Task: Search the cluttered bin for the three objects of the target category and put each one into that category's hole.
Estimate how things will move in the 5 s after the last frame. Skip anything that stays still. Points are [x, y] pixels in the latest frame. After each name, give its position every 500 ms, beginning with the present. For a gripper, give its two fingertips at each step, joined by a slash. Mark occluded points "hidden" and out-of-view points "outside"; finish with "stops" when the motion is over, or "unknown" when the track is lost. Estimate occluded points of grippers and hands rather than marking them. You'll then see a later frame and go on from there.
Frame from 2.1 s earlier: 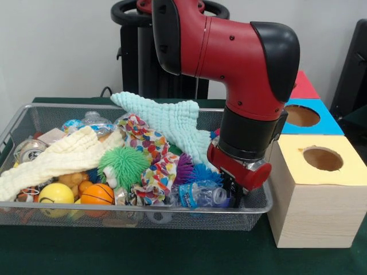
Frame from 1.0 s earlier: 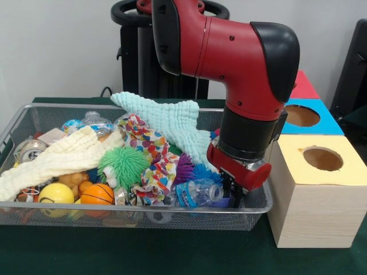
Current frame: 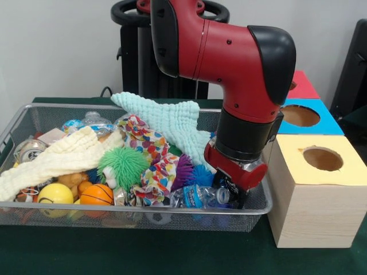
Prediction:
clear plastic bottle with blue label: [200, 197] [200, 197] [200, 197] [198, 196] [194, 194] [191, 194] [191, 194] [196, 195] [199, 196] stops
gripper: [227, 211]/[211, 198] [227, 211]/[211, 198] [228, 208]/[212, 195] [228, 201]/[211, 187] [226, 198]/[209, 185] [222, 196]/[205, 183] [222, 196]/[205, 183] [220, 199]/[204, 186] [228, 190]/[213, 177] [237, 180]/[221, 168] [250, 156]/[235, 144]

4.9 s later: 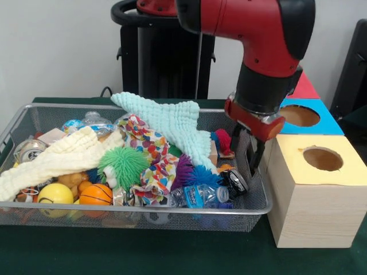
gripper: [254, 151]/[238, 139] [249, 133]/[234, 120] [225, 133]/[211, 120] [172, 148]/[162, 133] [138, 166]/[130, 151] [140, 174]/[132, 158] [169, 177]/[157, 161] [193, 172]/[179, 156] [201, 174]/[187, 158] [205, 180]/[191, 164] [212, 196]/[198, 179]

